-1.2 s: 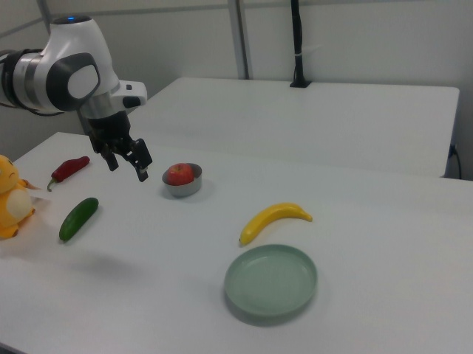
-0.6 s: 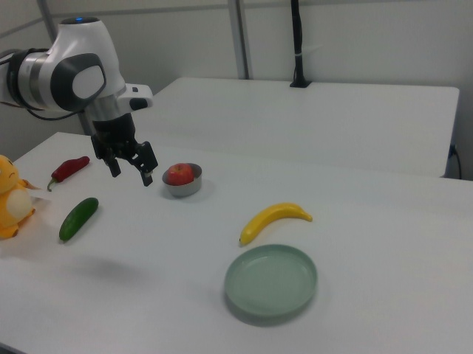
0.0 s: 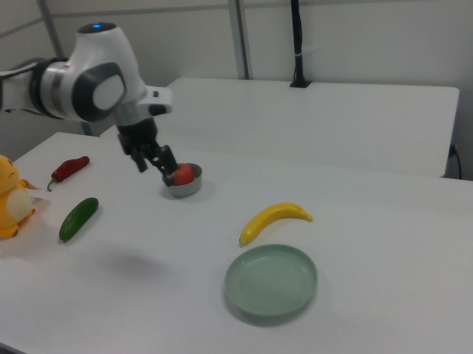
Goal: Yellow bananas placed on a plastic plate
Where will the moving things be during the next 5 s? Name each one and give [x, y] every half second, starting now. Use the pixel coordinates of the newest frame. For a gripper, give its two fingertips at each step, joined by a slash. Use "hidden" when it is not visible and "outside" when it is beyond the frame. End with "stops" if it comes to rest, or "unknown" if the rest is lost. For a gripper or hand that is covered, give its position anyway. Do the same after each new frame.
yellow banana: [271, 218] [271, 218] [271, 218] [271, 218] [273, 220] [275, 218] [279, 209] [272, 220] [265, 231] [267, 254] [273, 280]
gripper: [167, 183]/[142, 172] [226, 203]/[205, 187] [254, 213]/[233, 196] [268, 225]/[250, 210] [271, 231]/[256, 218] [269, 224]/[263, 219] [275, 211]/[270, 206] [270, 204]/[264, 200] [257, 228]/[251, 223] [262, 260]/[255, 255] [268, 263]/[248, 246]

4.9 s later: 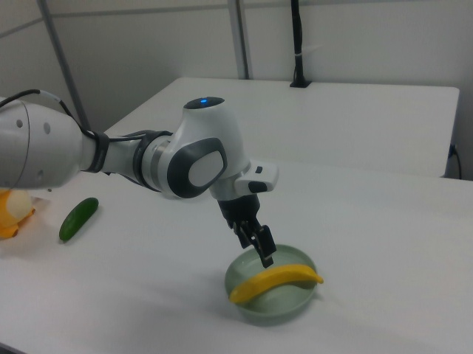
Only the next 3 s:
gripper: [268, 264]/[249, 248] [253, 230]/[230, 215] [183, 190]/[158, 179] [144, 182]/[120, 171] [138, 183]/[113, 172] [138, 183]/[113, 173] [142, 184]/[118, 173]

